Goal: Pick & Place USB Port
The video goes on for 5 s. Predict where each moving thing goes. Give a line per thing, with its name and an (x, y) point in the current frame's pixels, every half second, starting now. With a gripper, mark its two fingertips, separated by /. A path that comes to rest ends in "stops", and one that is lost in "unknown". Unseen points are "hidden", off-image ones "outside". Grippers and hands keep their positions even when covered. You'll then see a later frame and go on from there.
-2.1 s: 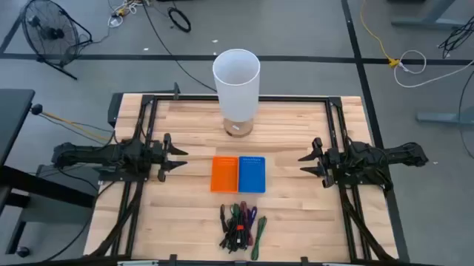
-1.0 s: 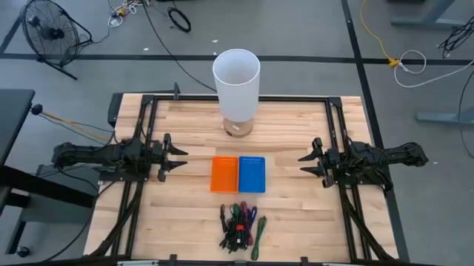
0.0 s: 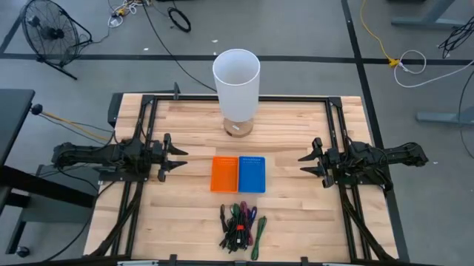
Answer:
robot's left gripper: (189, 154)/(188, 163) (189, 154)/(188, 163) (188, 154)/(187, 162) (186, 150)/(185, 158) (186, 149)/(185, 157) stops
robot's right gripper: (300, 169)/(298, 161) (300, 169)/(298, 161) (299, 162)/(298, 154) (300, 160)/(298, 153) (301, 158)/(300, 152) (293, 167)/(290, 161) (266, 205)/(264, 199) (269, 227)/(271, 222) (264, 231)/(267, 227) stops

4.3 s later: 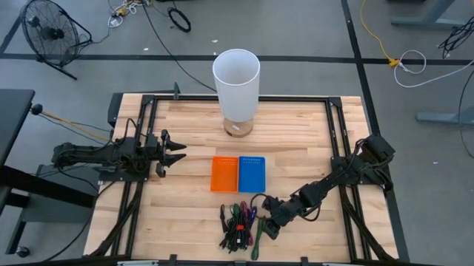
green coiled cable: (258, 237) (258, 237) (257, 237) (259, 235) (268, 216) (265, 183) (258, 169) (254, 171) (250, 173) stops
robot's right gripper: (263, 230)/(266, 225) (264, 231)/(268, 226) (258, 230)/(263, 225) (258, 225)/(259, 224) (269, 212)/(269, 212) (264, 175)/(264, 175) (253, 160)/(253, 160) (249, 167)/(249, 167) (248, 165)/(250, 162) (239, 177)/(240, 173) (248, 212)/(249, 208)

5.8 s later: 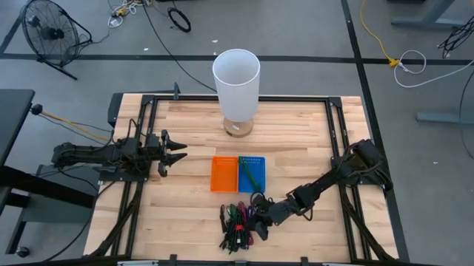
small black USB cable: (244, 224) (244, 224) (244, 224) (244, 224) (244, 224) (244, 224) (244, 224) (244, 225) (244, 227) (247, 221) (242, 196)
small black USB cable: (228, 235) (228, 235) (228, 235) (228, 235) (228, 235) (228, 235) (228, 235) (227, 235) (222, 239) (216, 242) (216, 242)
robot's right gripper: (244, 228)/(246, 222) (243, 224)/(244, 219) (246, 222)/(247, 218) (247, 220)/(249, 217) (245, 224)/(246, 220) (246, 224)/(247, 221) (246, 223)/(247, 220) (245, 223)/(247, 220) (245, 222)/(245, 222) (247, 214)/(247, 214) (243, 185)/(243, 185)

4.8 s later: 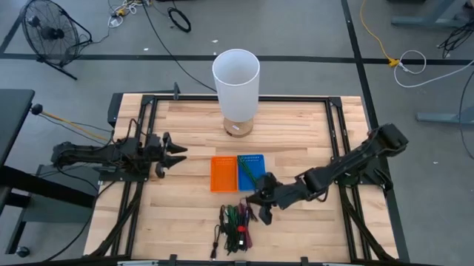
small black USB cable: (249, 209) (233, 177) (229, 157) (233, 149) (233, 149) (230, 154) (224, 165) (223, 171) (225, 174) stops
robot's left gripper: (188, 150)/(187, 157) (191, 148)/(189, 156) (216, 149)/(215, 157) (237, 149)/(236, 158) (241, 152)/(240, 154) (230, 156)/(231, 158) (226, 171)/(226, 173) (225, 167)/(229, 173) (225, 181)/(226, 187) (209, 211)/(210, 218) (209, 230)/(212, 235)
robot's right gripper: (247, 198)/(247, 198) (233, 168)/(233, 168) (230, 149)/(230, 149) (234, 143)/(234, 143) (235, 143)/(235, 142) (238, 143)/(239, 139) stops

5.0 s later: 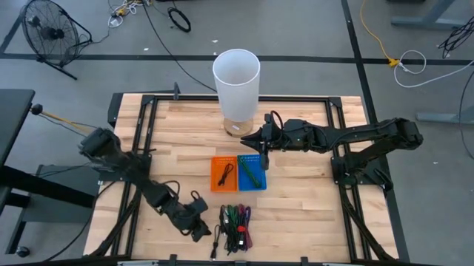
small black USB cable: (216, 242) (216, 242) (216, 242) (216, 242) (213, 241) (213, 227) (217, 187) (220, 170) (221, 165) (221, 168) (221, 170)
robot's left gripper: (209, 230)/(212, 235) (216, 241)/(219, 245) (216, 236)/(220, 241) (217, 235)/(222, 239) (216, 239)/(217, 239) (218, 227)/(218, 227) (223, 181)/(223, 182) (226, 159)/(226, 159) (227, 157)/(227, 158) (226, 158)/(227, 160) (222, 162)/(223, 163)

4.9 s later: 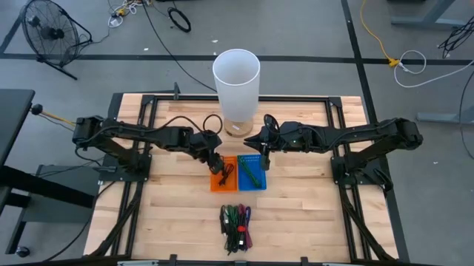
short black USB adapter cable: (222, 219) (222, 219) (222, 219) (222, 219) (222, 219) (222, 219) (223, 219) (223, 219) (222, 215) (220, 209) (218, 202)
robot's left gripper: (222, 161)/(223, 163) (222, 163)/(222, 163) (220, 167)/(220, 167) (218, 167)/(220, 169) (221, 171)/(223, 175) (213, 204)/(214, 209) (214, 216)/(218, 221) (221, 216)/(225, 220) (224, 217)/(227, 220) (224, 221)/(225, 222) (219, 196)/(220, 197)

